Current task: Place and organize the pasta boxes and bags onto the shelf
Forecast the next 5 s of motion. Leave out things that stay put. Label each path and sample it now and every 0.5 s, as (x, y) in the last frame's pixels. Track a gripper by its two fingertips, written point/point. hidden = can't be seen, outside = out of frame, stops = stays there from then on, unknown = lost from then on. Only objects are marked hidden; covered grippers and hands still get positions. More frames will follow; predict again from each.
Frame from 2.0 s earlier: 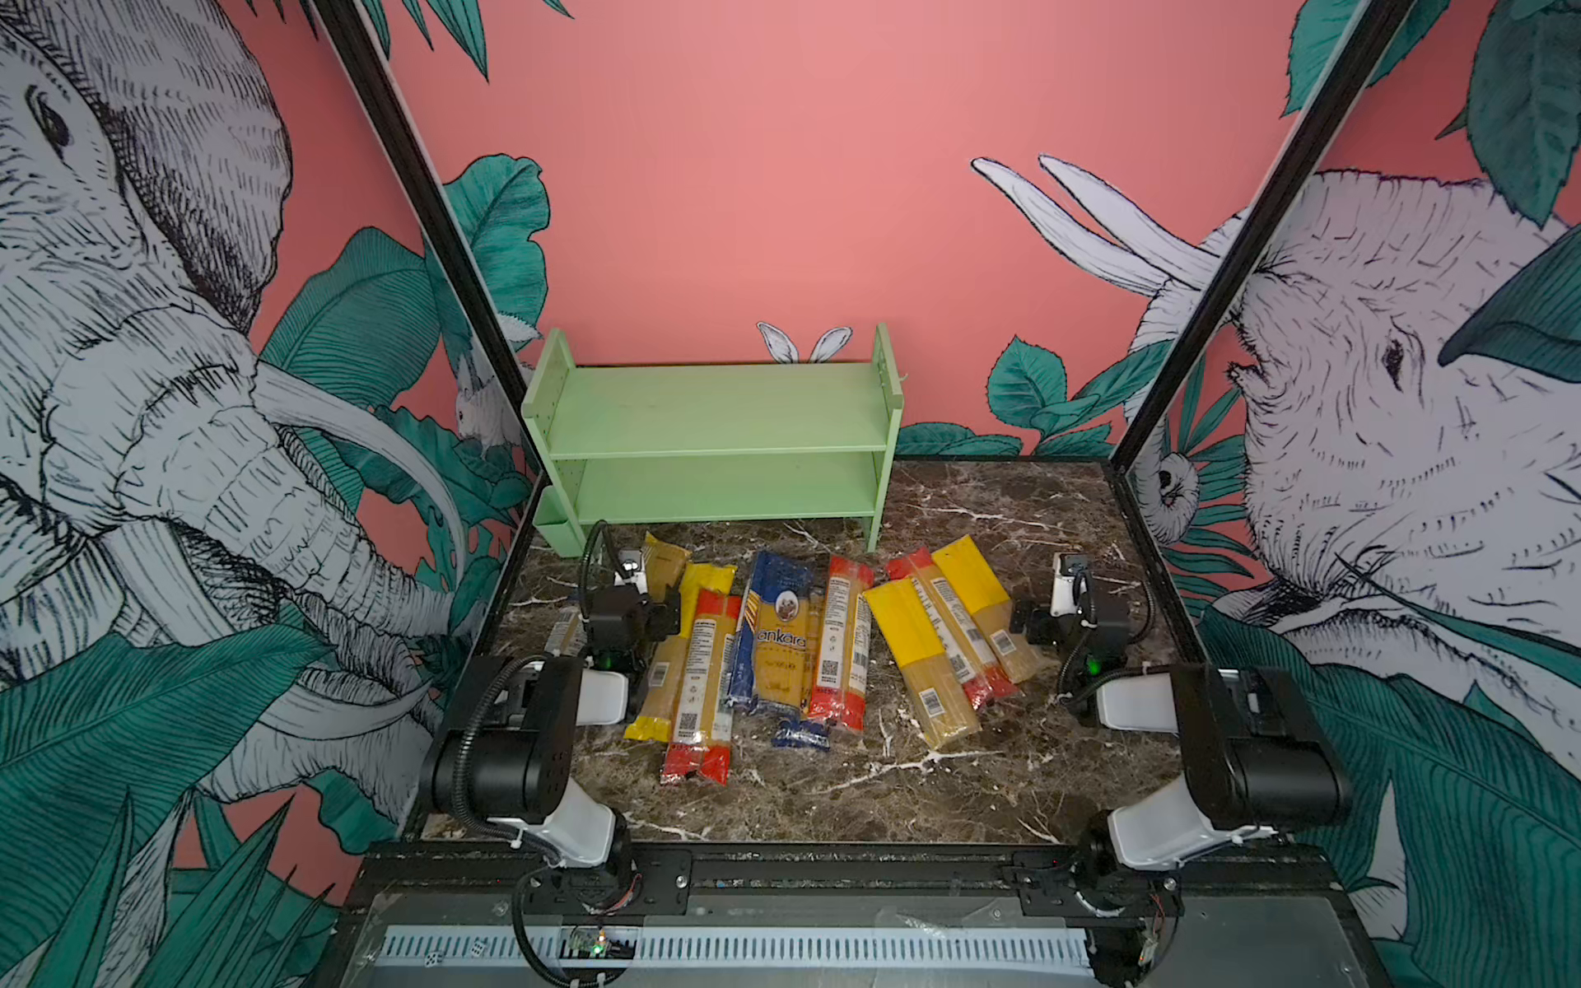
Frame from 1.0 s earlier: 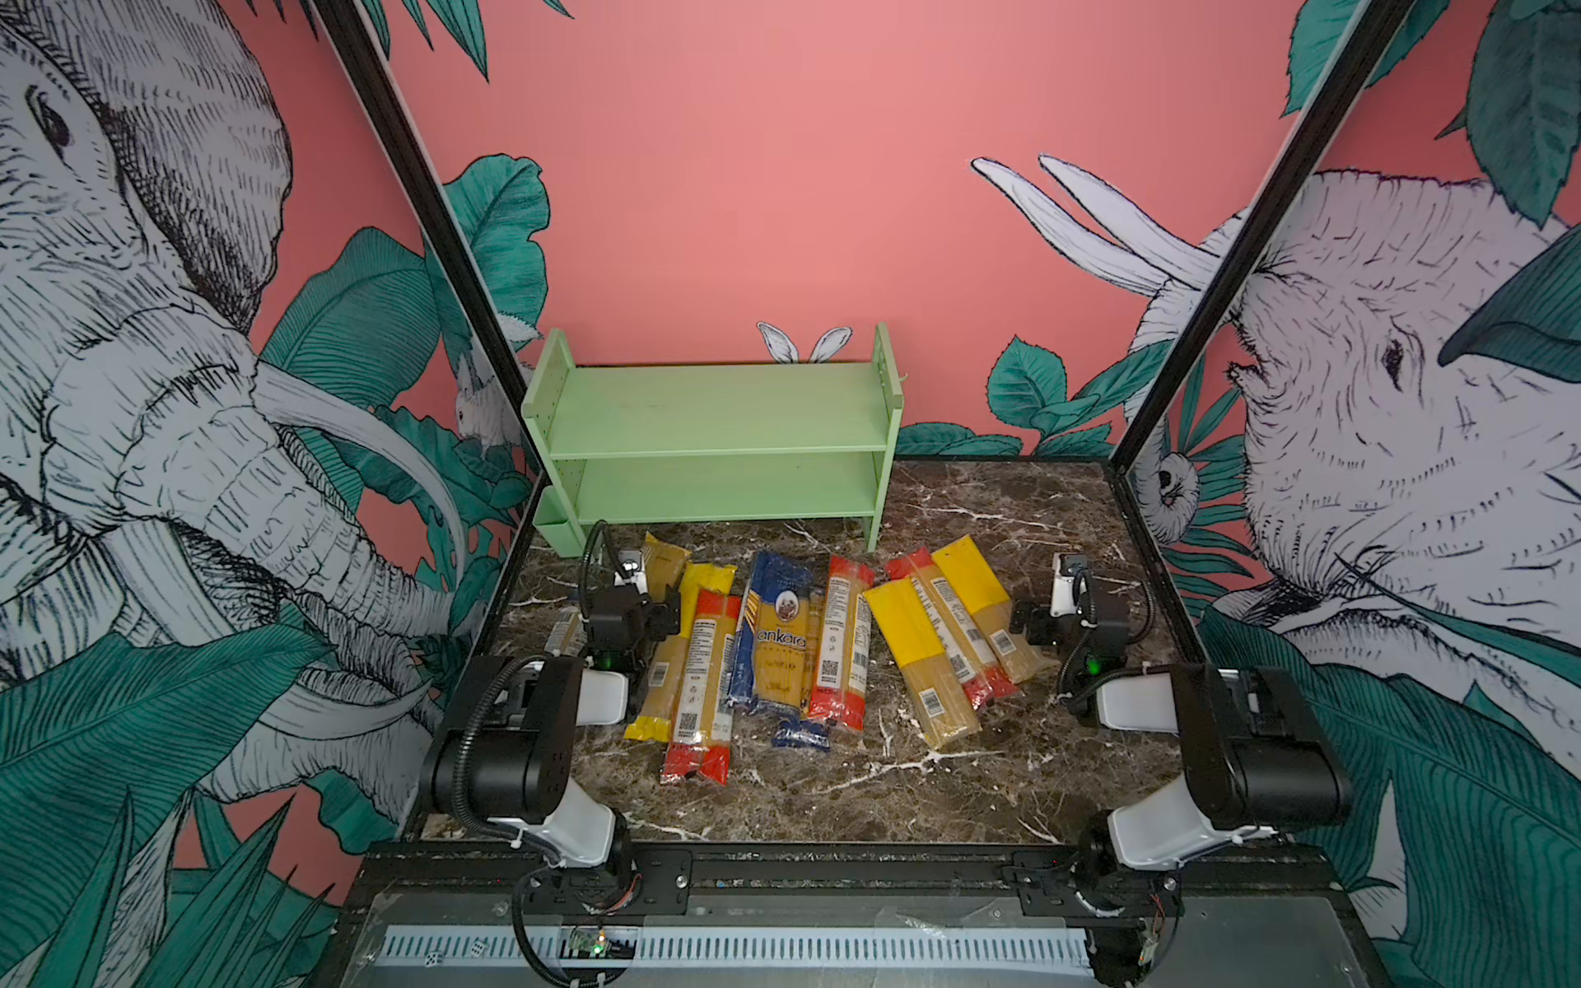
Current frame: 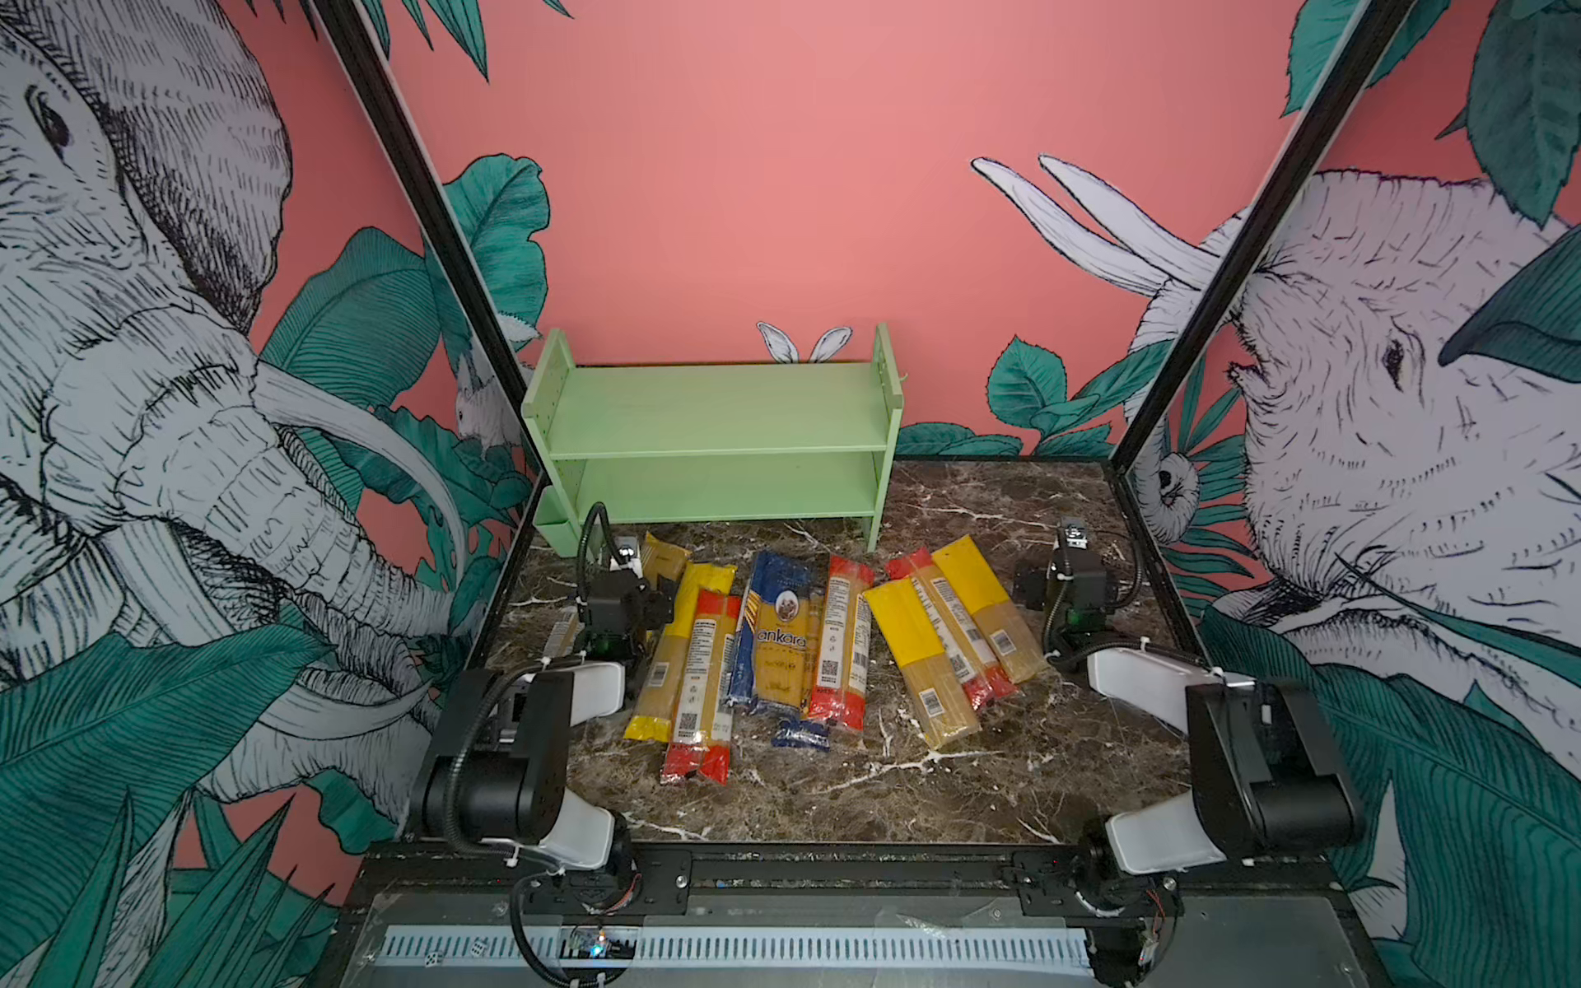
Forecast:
wide blue and yellow pasta bag: (781, 632) (781, 632) (781, 632) (781, 632) (781, 632) (781, 632) (776, 632) (760, 623) (722, 533) (677, 415) (648, 408)
robot's left gripper: (599, 579)/(657, 579) (630, 567)/(691, 565) (735, 635)/(795, 650) (740, 680)/(799, 691) (757, 671)/(811, 680) (770, 677)/(804, 681) (766, 682)/(786, 685) (734, 681)/(755, 687) (698, 600)/(722, 607) (645, 486)/(671, 493) (614, 434)/(638, 440)
robot's right gripper: (1030, 561)/(1094, 568) (1034, 563)/(1101, 571) (1019, 577)/(1088, 582) (1009, 584)/(1079, 591) (1007, 594)/(1077, 600) (1009, 596)/(1079, 601) (1012, 597)/(1082, 602) (1003, 600)/(1072, 604) (954, 599)/(1013, 598) (888, 569)/(942, 557) (846, 539)/(899, 523)

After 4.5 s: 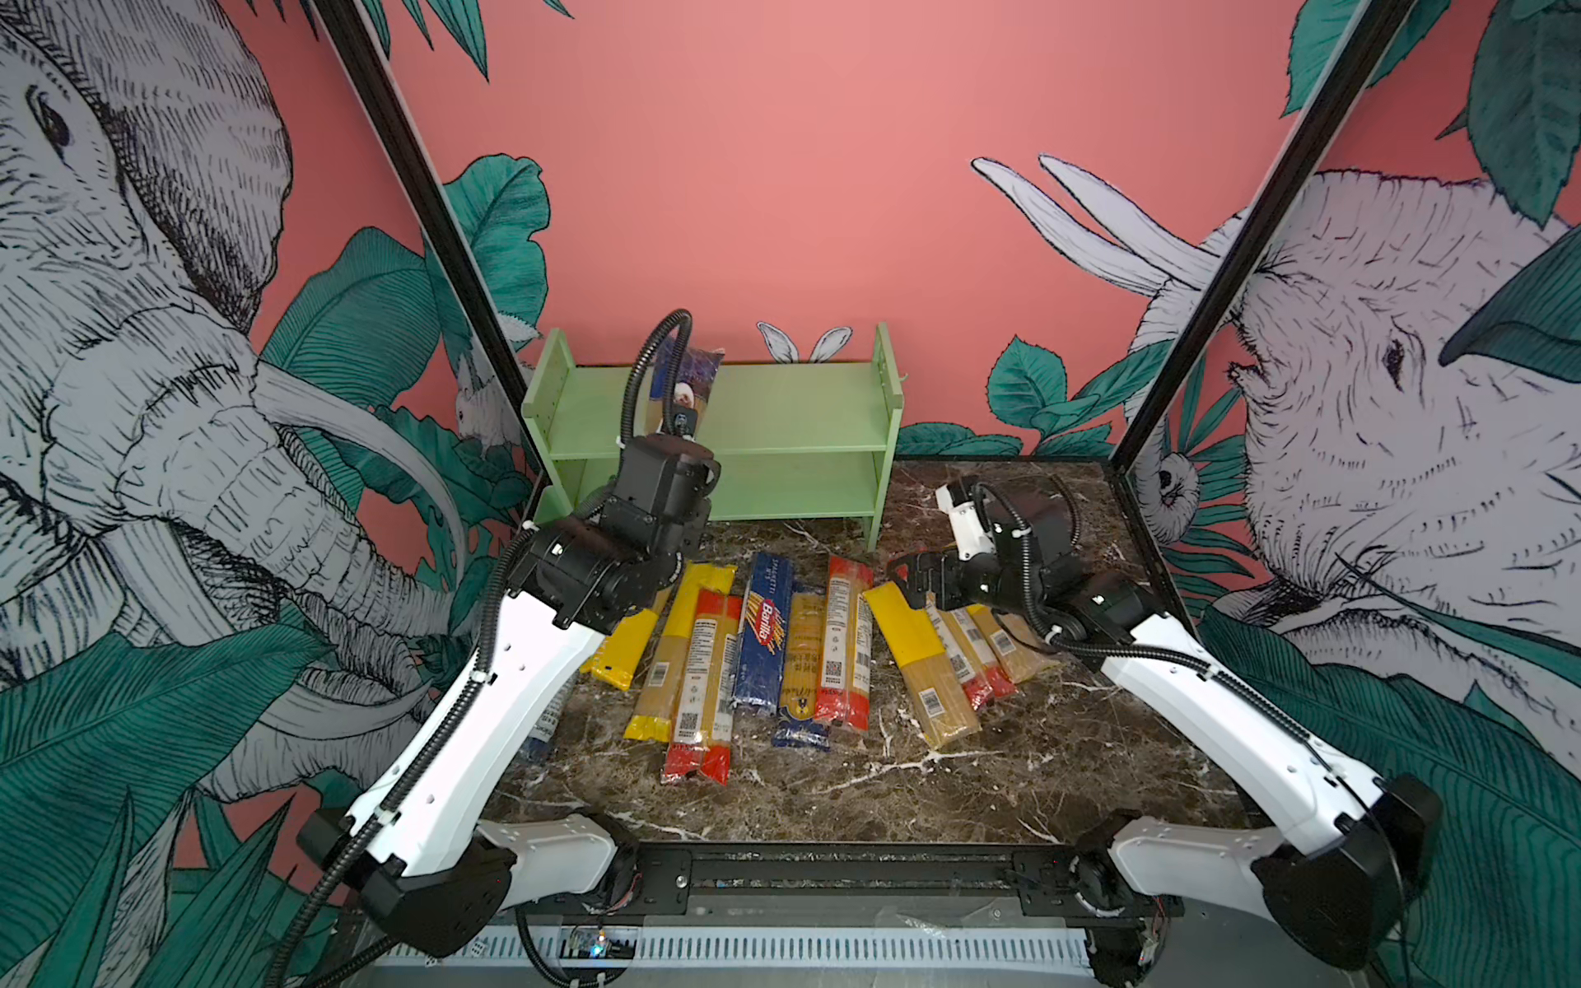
wide blue and yellow pasta bag: (677, 415) (648, 408) (619, 401) (593, 397) (584, 403) stops
robot's left gripper: (645, 486)/(671, 493) (614, 434)/(638, 440) (589, 431)/(611, 435) (575, 426)/(598, 430) (544, 417)/(596, 425) (538, 414)/(607, 421) (562, 444)/(634, 444) (633, 566)/(701, 570) (705, 677)/(765, 692) (728, 690)/(783, 707) (732, 681)/(783, 695)
robot's right gripper: (888, 569)/(942, 557) (846, 539)/(899, 523) (833, 528)/(886, 513) (826, 528)/(880, 512) (826, 529)/(879, 513) (829, 529)/(884, 514) (840, 533)/(896, 516) (863, 589)/(922, 567) (883, 634)/(943, 612) (892, 642)/(953, 622) (898, 647)/(959, 627)

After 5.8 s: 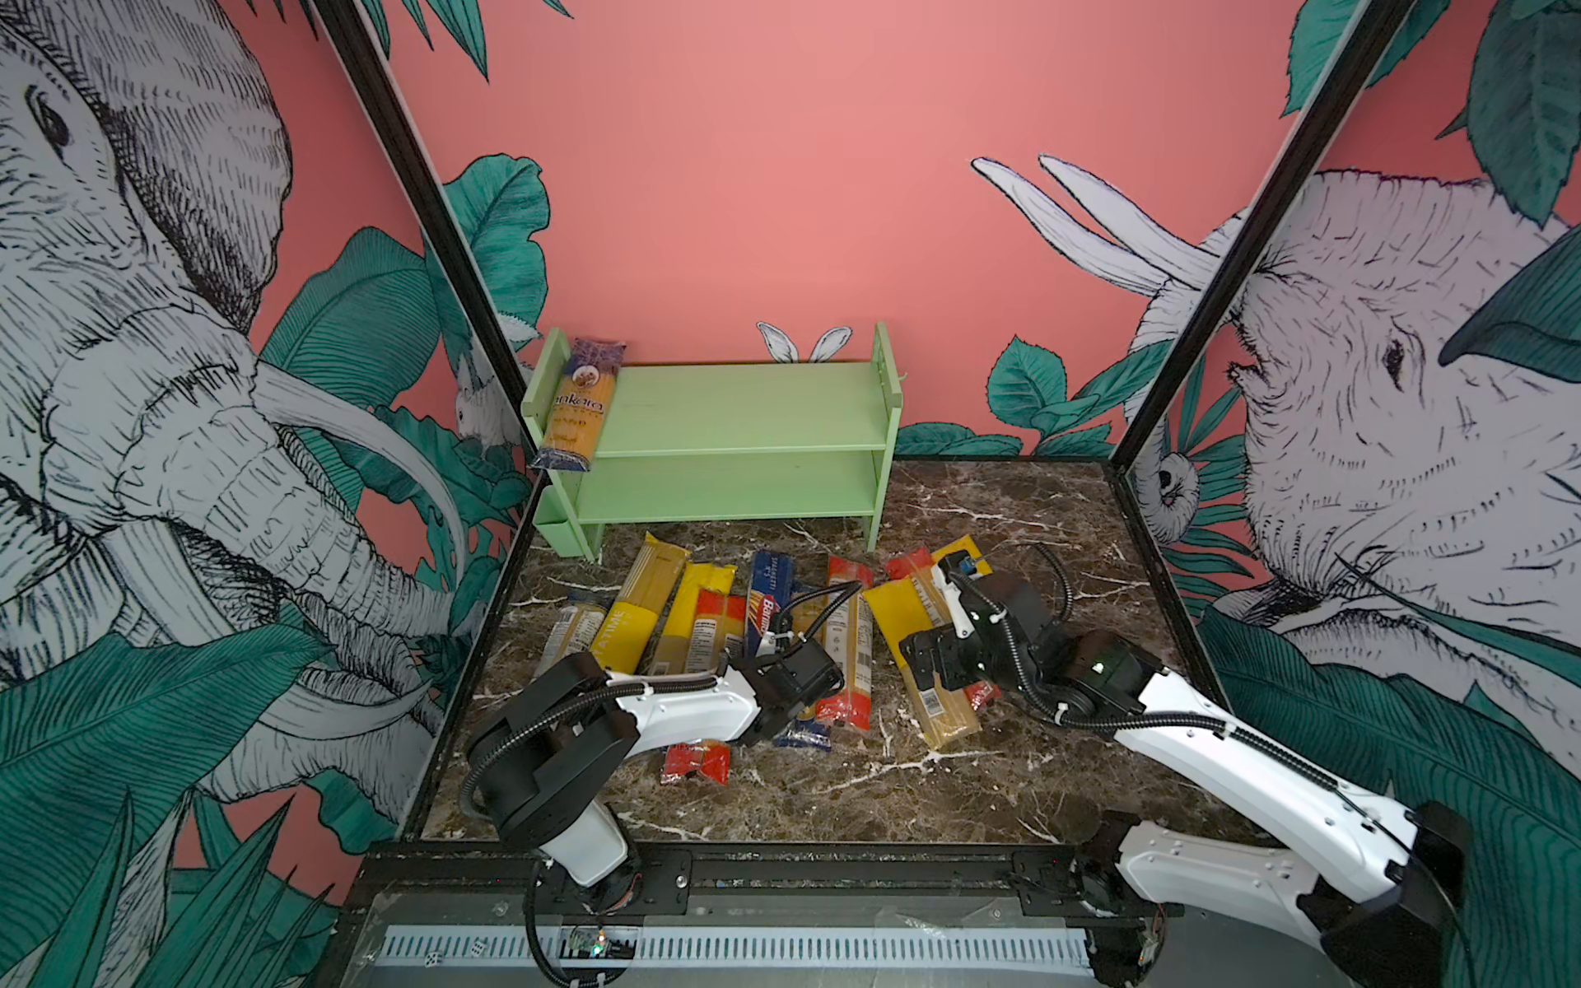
blue Barilla spaghetti pack: (763, 632) (746, 645) (736, 630) (742, 622) (745, 575) (749, 500) (703, 404) (652, 374) (636, 384) stops
robot's left gripper: (744, 685)/(766, 690) (722, 698)/(744, 705) (705, 690)/(729, 699) (709, 690)/(733, 702) (705, 668)/(729, 680) (687, 586)/(715, 598) (673, 476)/(702, 485) (625, 424)/(652, 426) (622, 431)/(647, 431) (601, 423)/(645, 423) (579, 393)/(643, 391)
robot's right gripper: (902, 646)/(963, 626) (901, 646)/(963, 627) (897, 643)/(958, 623) (893, 638)/(954, 619) (893, 637)/(954, 617) (889, 618)/(950, 595) (861, 572)/(920, 544) (829, 542)/(887, 510) stops

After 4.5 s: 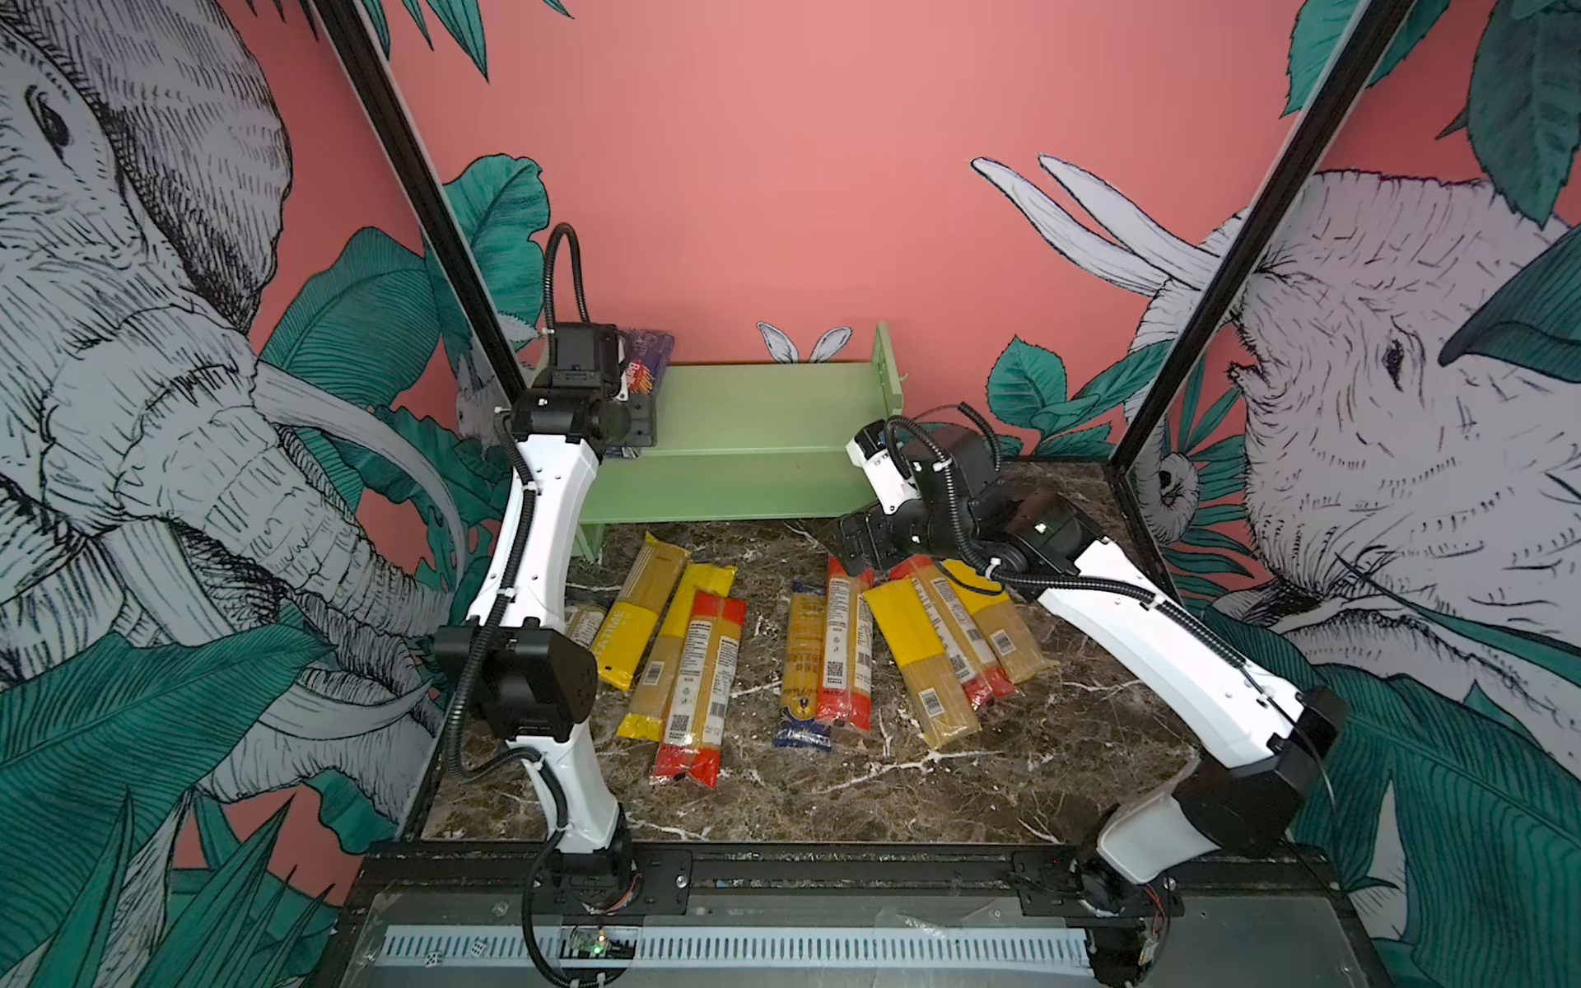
red-ended spaghetti bag: (845, 642) (845, 642) (845, 642) (845, 642) (845, 642) (840, 640) (829, 637) (823, 635) (829, 636) (822, 643) (797, 651)
narrow yellow spaghetti bag with blue ends: (803, 667) (803, 667) (803, 667) (803, 667) (803, 667) (795, 665) (777, 661) (768, 659) stops
robot's left gripper: (597, 418)/(645, 418) (580, 394)/(644, 391) (631, 466)/(697, 463) (737, 597)/(797, 611) (814, 656)/(870, 684) (837, 670)/(887, 703) (781, 674)/(833, 699) (778, 676)/(829, 700) (804, 683)/(830, 695) (810, 683)/(823, 689) (774, 691)/(786, 698)
robot's right gripper: (821, 536)/(877, 507) (821, 537)/(879, 508) (843, 558)/(901, 530) (886, 616)/(947, 592) (937, 645)/(1003, 627) (963, 650)/(1032, 634) (954, 649)/(1022, 633) (937, 647)/(1004, 630) stops

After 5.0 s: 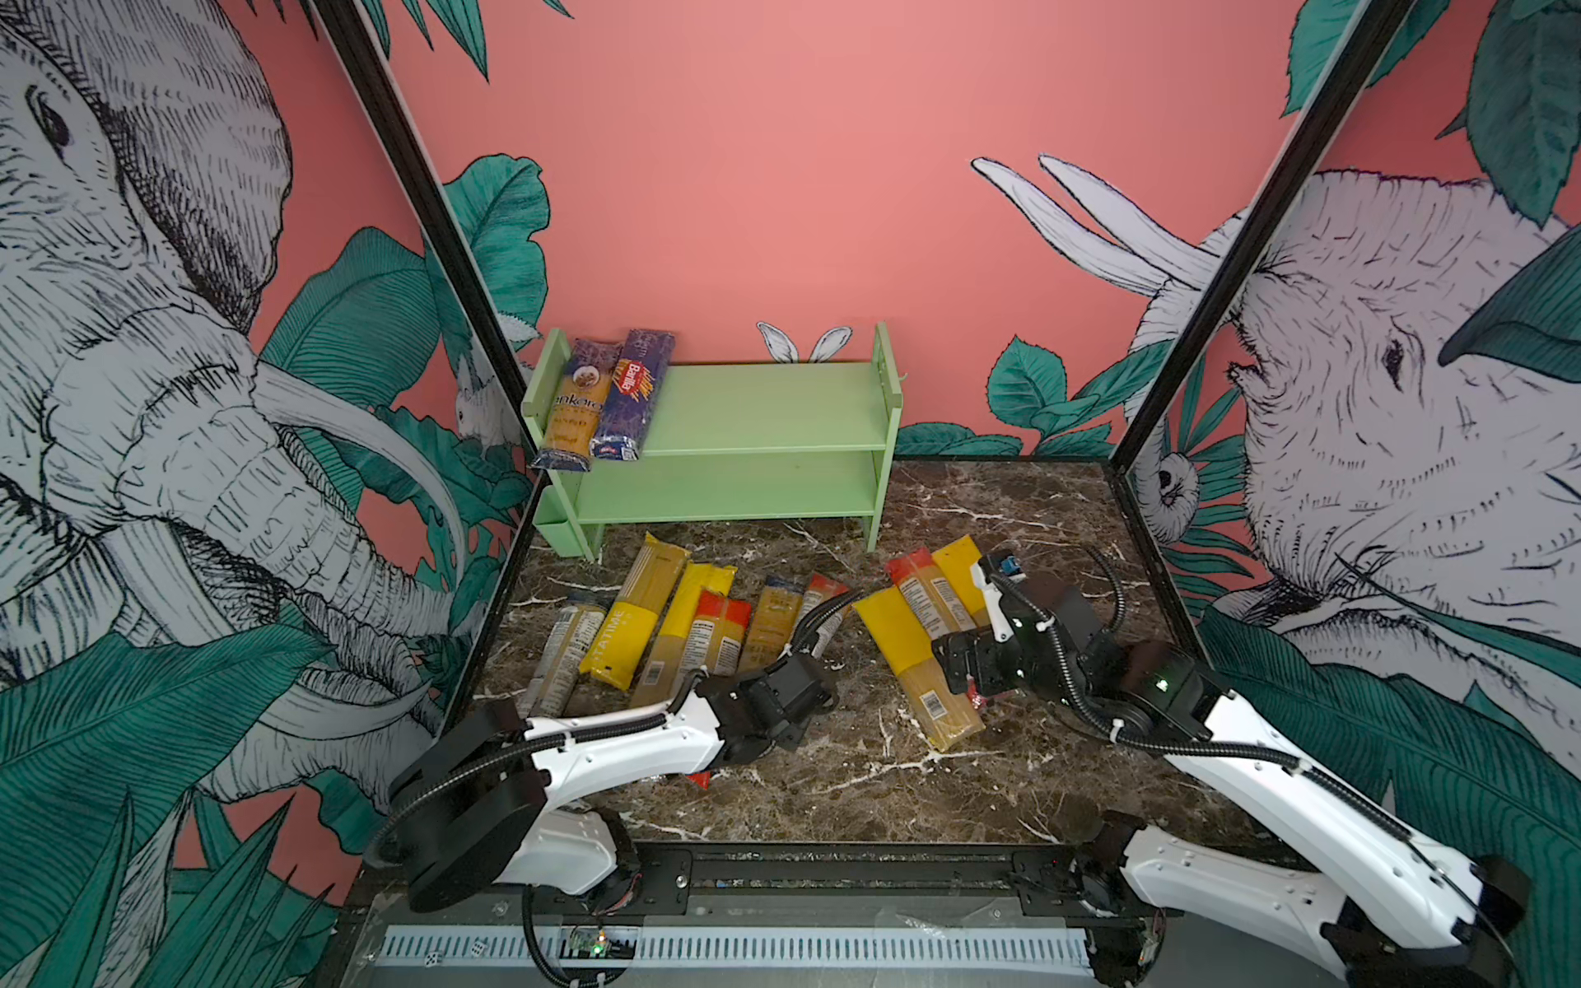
red-ended spaghetti bag: (798, 652) (783, 635) (768, 617) (768, 580) (766, 531) (736, 456) (707, 393) (684, 385) stops
robot's left gripper: (776, 692)/(788, 698) (755, 682)/(767, 688) (737, 673)/(749, 680) (728, 649)/(741, 657) (716, 601)/(729, 609) (720, 512)/(734, 519) (685, 447)/(699, 450) (675, 427)/(688, 427) (673, 424)/(685, 423) (665, 410)/(696, 407) (666, 406)/(706, 401)
robot's right gripper: (934, 645)/(1000, 628) (931, 641)/(996, 624) (923, 634)/(988, 617) (914, 615)/(980, 597) (905, 597)/(971, 576) (892, 577)/(957, 553) (892, 552)/(958, 528) (868, 532)/(932, 511) (860, 522)/(923, 502) stops

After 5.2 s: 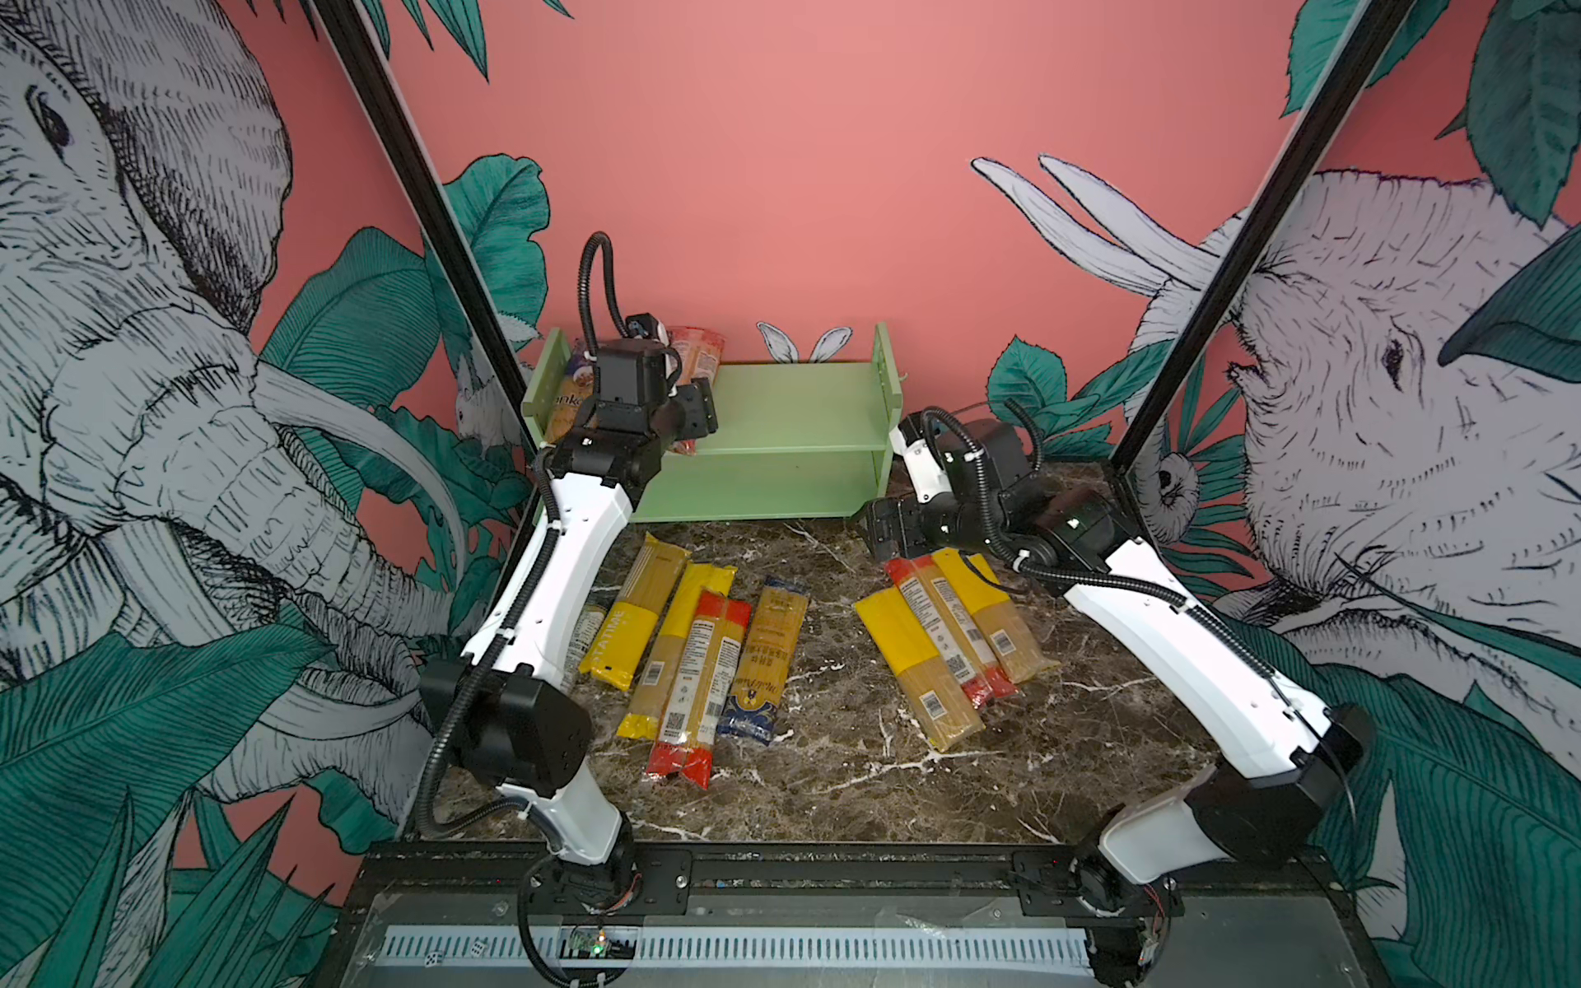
narrow yellow spaghetti bag with blue ends: (763, 659) (763, 659) (763, 659) (763, 659) (763, 659) (765, 659) (759, 664) (748, 670) (742, 650) (745, 588) (748, 526)
robot's left gripper: (657, 396)/(707, 390) (664, 454)/(725, 453) (692, 615)/(748, 620) (730, 681)/(782, 691) (730, 700)/(780, 708) (741, 695)/(790, 702) (771, 681)/(787, 682) (750, 699)/(768, 702) (725, 695)/(743, 701) (720, 655)/(740, 663) (709, 579)/(732, 587)
robot's right gripper: (855, 520)/(917, 502) (872, 557)/(934, 539) (883, 604)/(943, 589) (867, 645)/(926, 629) (859, 665)/(918, 649) (855, 674)/(914, 656) (863, 672)/(923, 654) (865, 670)/(925, 652) (867, 668)/(927, 649) (867, 662)/(927, 642) (869, 656)/(929, 633)

